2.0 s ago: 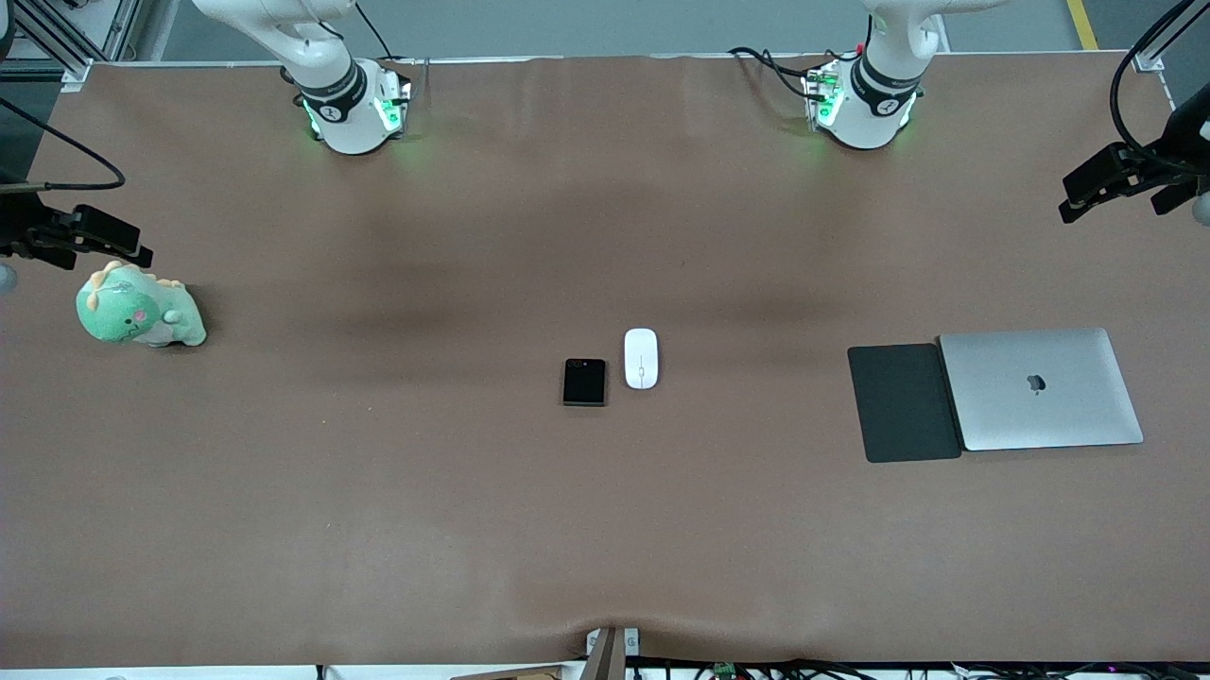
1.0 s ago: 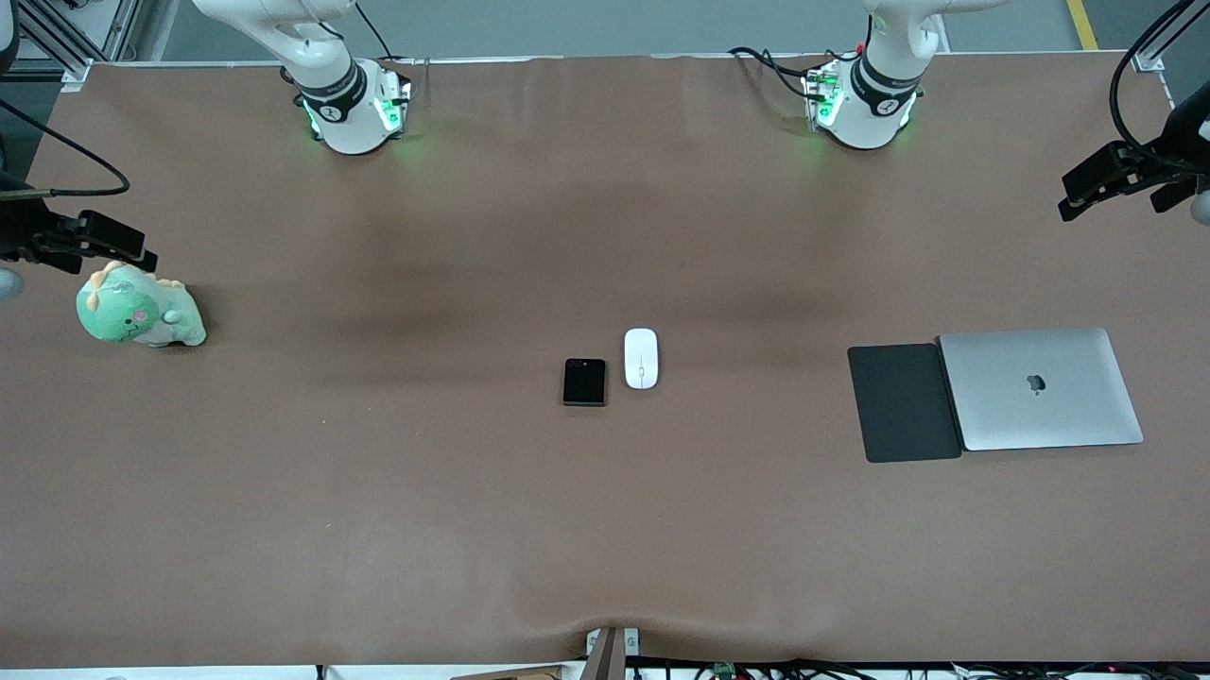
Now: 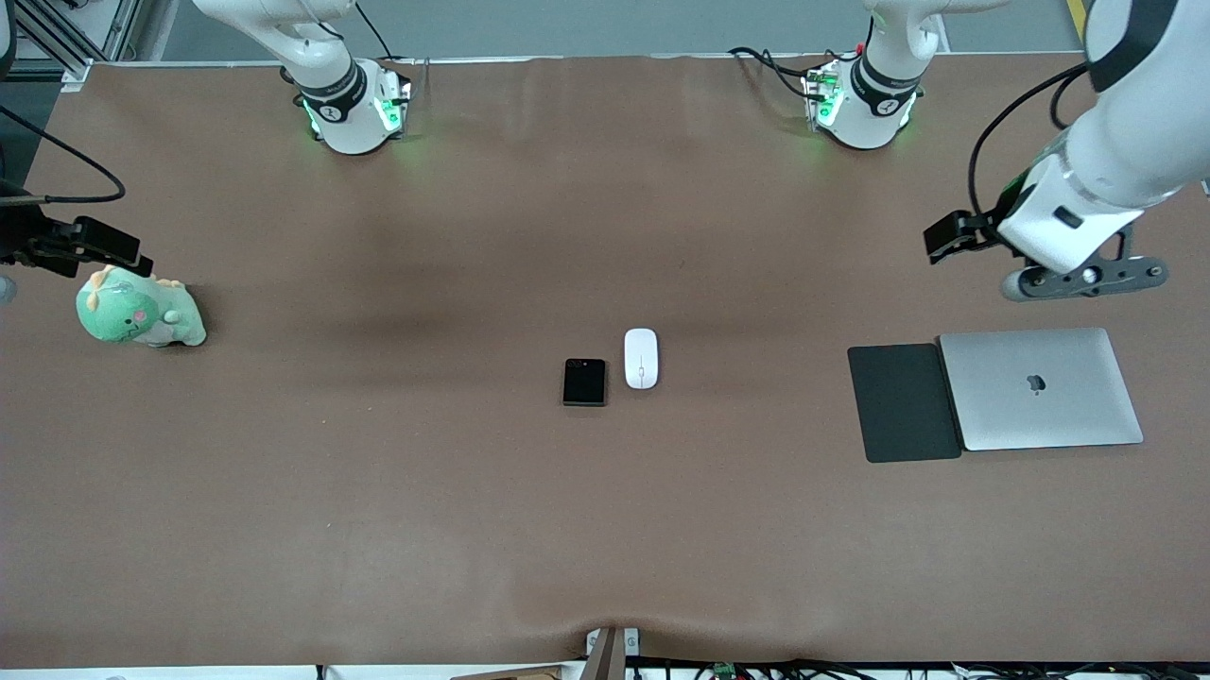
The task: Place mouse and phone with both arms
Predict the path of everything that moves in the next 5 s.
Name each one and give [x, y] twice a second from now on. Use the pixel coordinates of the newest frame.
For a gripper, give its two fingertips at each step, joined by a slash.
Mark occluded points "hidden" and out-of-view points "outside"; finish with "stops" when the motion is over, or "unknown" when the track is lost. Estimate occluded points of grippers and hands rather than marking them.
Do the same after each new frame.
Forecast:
robot's left gripper: [936, 257]/[1011, 250] [853, 285]/[921, 274] [765, 295]/[826, 279] [713, 309]/[770, 293] [683, 322]/[737, 311] [660, 339]/[713, 334] [645, 349]/[696, 347] [626, 358]/[676, 357] [617, 363]/[665, 363] stops
robot's right gripper: [80, 271]/[149, 270] [83, 273]/[151, 273] [90, 274]/[159, 274] [100, 279]/[168, 278] [138, 290]/[204, 289] [235, 318]/[297, 321] [319, 366]/[372, 371] [394, 384]/[444, 388] [417, 394]/[467, 396] [424, 400]/[474, 396] [445, 403]/[495, 399]

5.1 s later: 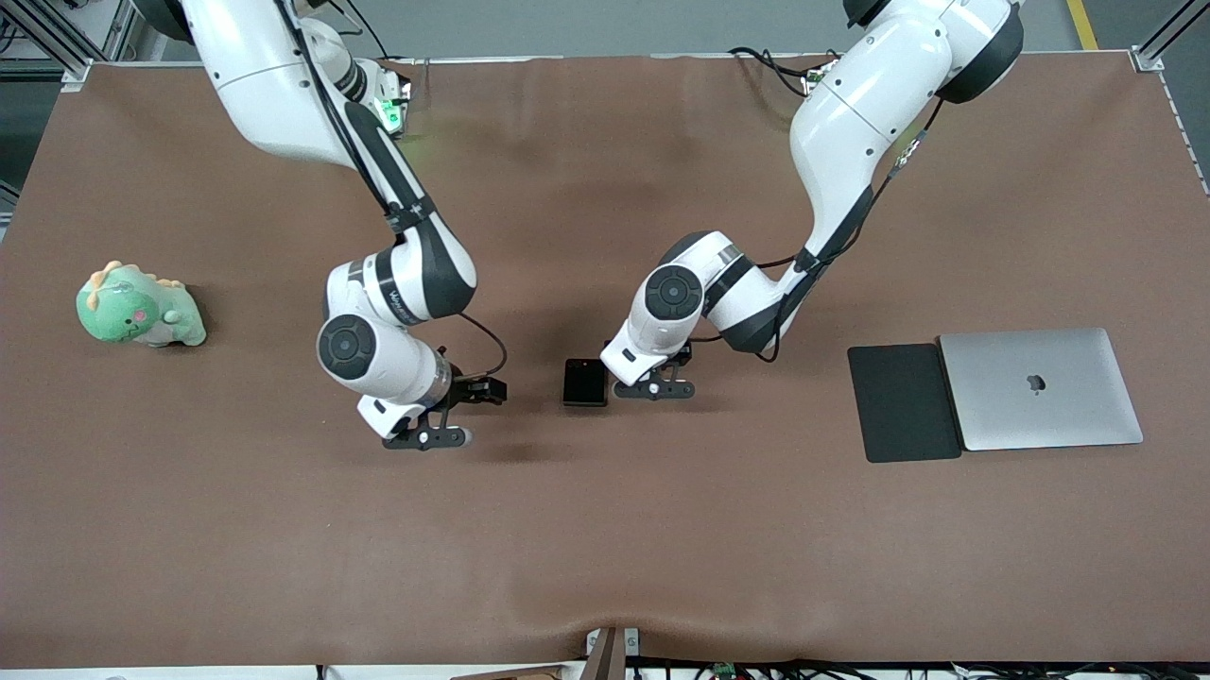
white computer mouse: hidden hidden hidden hidden hidden [798, 403] [875, 407] [908, 402] [924, 400] [918, 402] [908, 405]
small black phone: [584, 382] [584, 382] [584, 382] [584, 382] [584, 382] [584, 382] [584, 383] [581, 391] [537, 401] [460, 396] [376, 386]
robot's left gripper: [620, 364]/[660, 364] [618, 361]/[656, 361] [620, 365]/[651, 365] [635, 382]/[667, 381] [707, 404]/[743, 402] [788, 414]/[824, 410] [862, 418]/[898, 413] [907, 411]/[941, 407] [908, 406]/[941, 402] [902, 408]/[934, 406] [892, 411]/[923, 409]
robot's right gripper: [449, 401]/[498, 398] [472, 397]/[522, 393] [484, 402]/[533, 401] [515, 402]/[564, 399] [542, 401]/[592, 398] [558, 394]/[607, 394] [558, 394]/[604, 395] [558, 401]/[598, 403] [514, 416]/[557, 421] [445, 417]/[492, 423] [355, 405]/[402, 407]

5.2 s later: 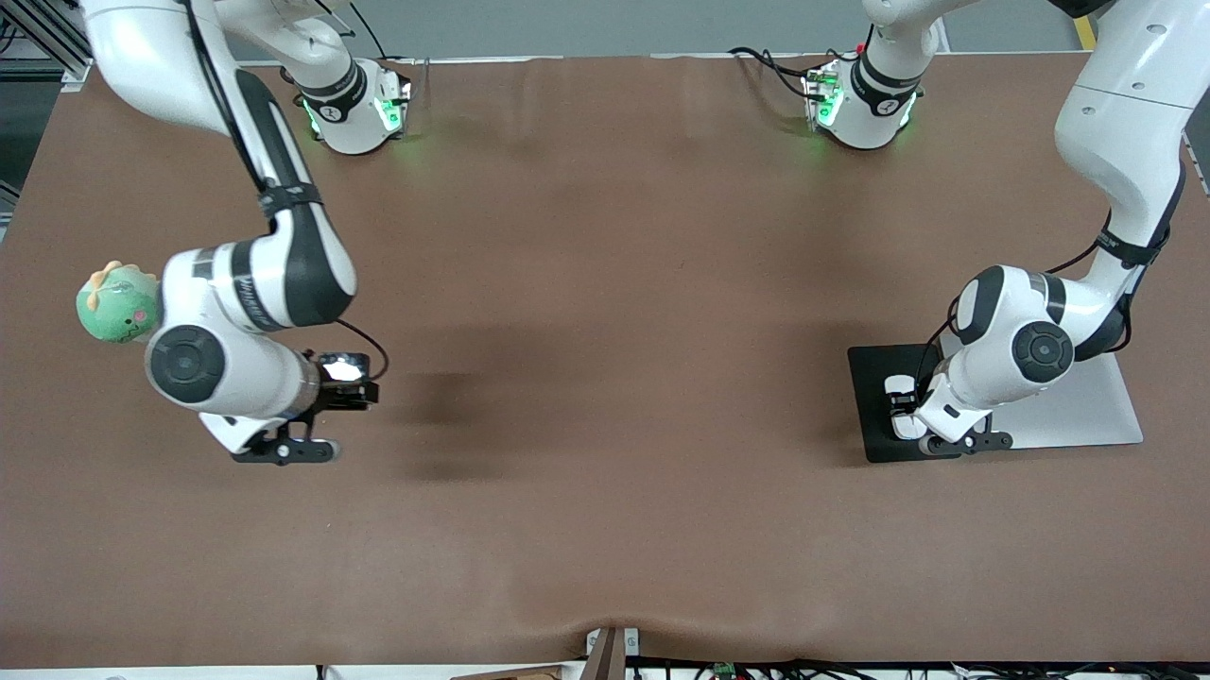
small black phone: [344, 382] [255, 368] [227, 375] [224, 372] [227, 361] [234, 356] stops
robot's left gripper: [890, 412]/[921, 409] [883, 414]/[923, 411] [907, 429]/[959, 425] [978, 421]/[1039, 412] [1042, 406]/[1113, 393] [1073, 381]/[1149, 365] [1096, 360]/[1175, 340] [1087, 328]/[1174, 310] [1061, 312]/[1145, 297] [1023, 284]/[1106, 276] [1023, 250]/[1106, 239]
robot's right gripper: [316, 396]/[364, 396] [230, 385]/[276, 378] [208, 397]/[252, 393] [206, 382]/[246, 383] [208, 370]/[245, 372] [210, 365]/[255, 367] [215, 375]/[265, 373] [194, 356]/[252, 353] [128, 310]/[197, 305] [100, 239]/[174, 240] [94, 228]/[168, 229]

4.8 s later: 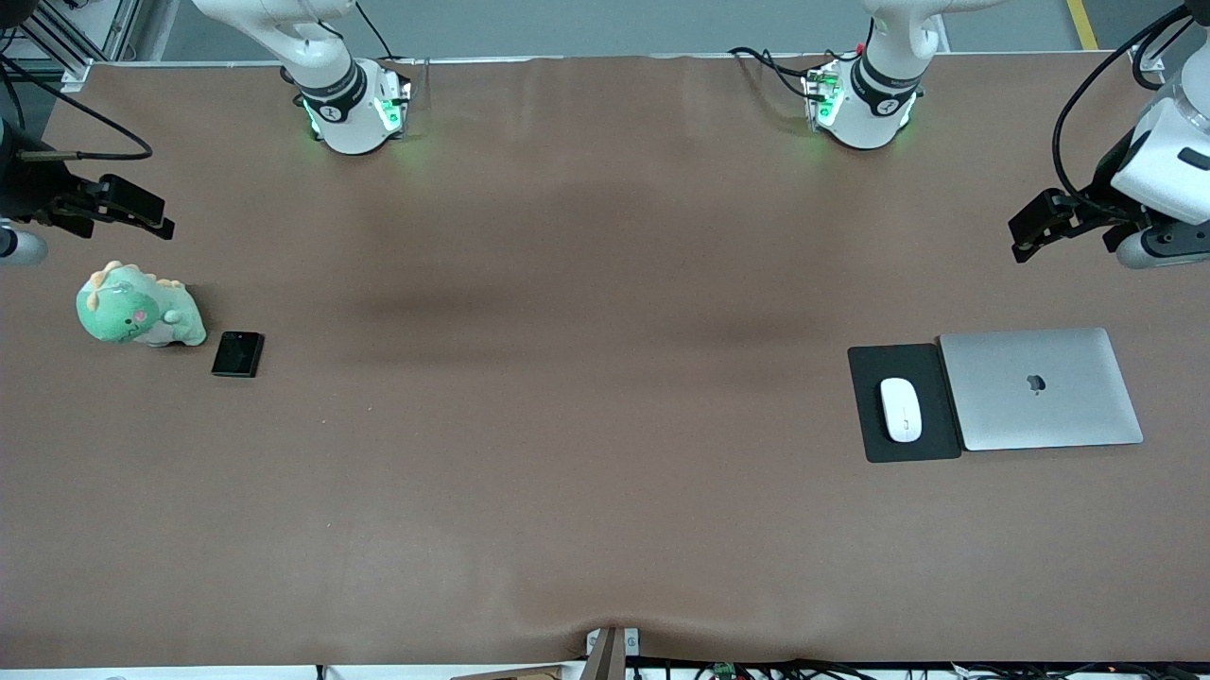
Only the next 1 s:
robot's left gripper: [1019, 258]/[1102, 248] [1031, 231]/[1115, 219] [1029, 225]/[1116, 220]

